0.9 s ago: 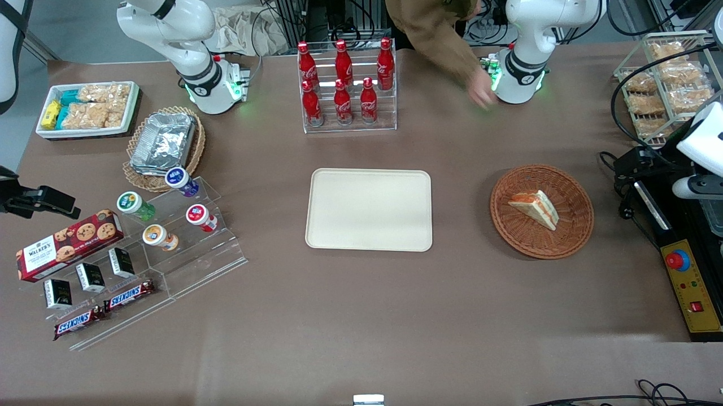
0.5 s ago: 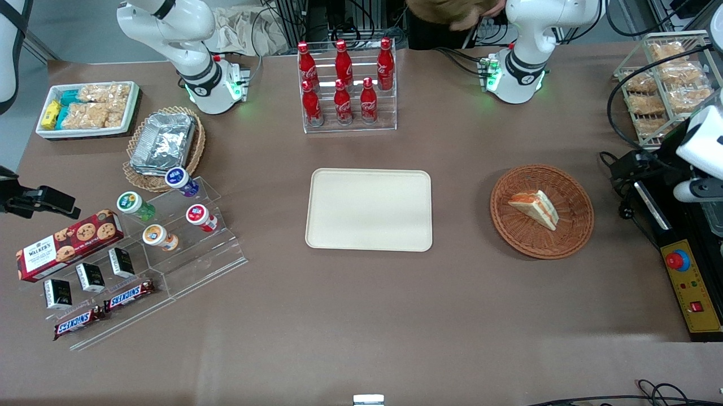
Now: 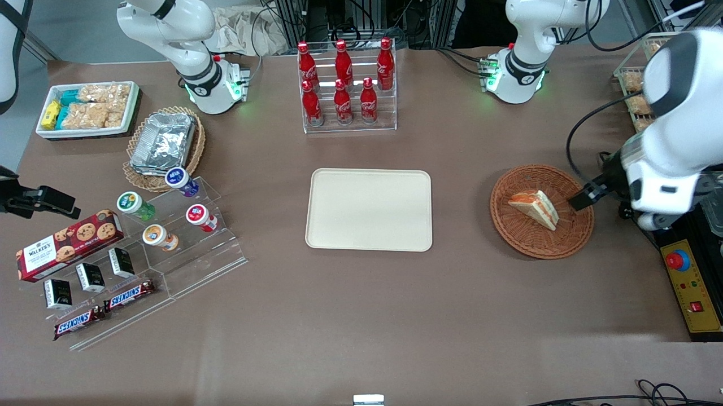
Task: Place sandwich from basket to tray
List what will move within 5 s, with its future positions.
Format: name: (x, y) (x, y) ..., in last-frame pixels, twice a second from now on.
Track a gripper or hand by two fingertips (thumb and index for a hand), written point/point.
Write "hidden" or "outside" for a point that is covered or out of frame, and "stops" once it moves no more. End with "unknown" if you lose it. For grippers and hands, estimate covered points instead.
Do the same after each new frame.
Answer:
triangular sandwich: (537, 208) (537, 208) (537, 208) (537, 206) (540, 208) (532, 200) (518, 184) (490, 185) (453, 197) (416, 209) (404, 214)
gripper: (572, 204)/(602, 180) (540, 217)/(557, 191) (538, 215)/(550, 191) (535, 214)/(545, 194) (539, 214)/(543, 205) (546, 200)/(550, 194) (529, 176)/(537, 171) (470, 161)/(479, 160) (426, 189)/(434, 188) (401, 207)/(408, 207) (402, 207)/(408, 207)

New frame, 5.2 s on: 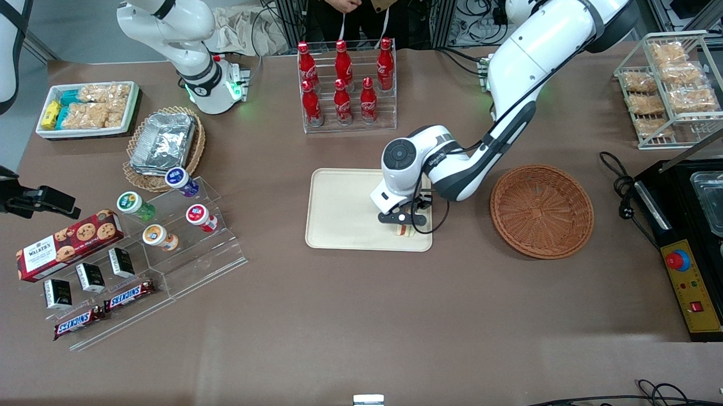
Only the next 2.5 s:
human hand: (357, 2)/(354, 9) (382, 1)/(378, 7) outside outside outside outside
gripper: (403, 209)/(413, 209) (393, 209)/(422, 210) (402, 203)/(438, 195) (490, 171)/(533, 157) (601, 136)/(652, 137) (592, 142)/(642, 144)

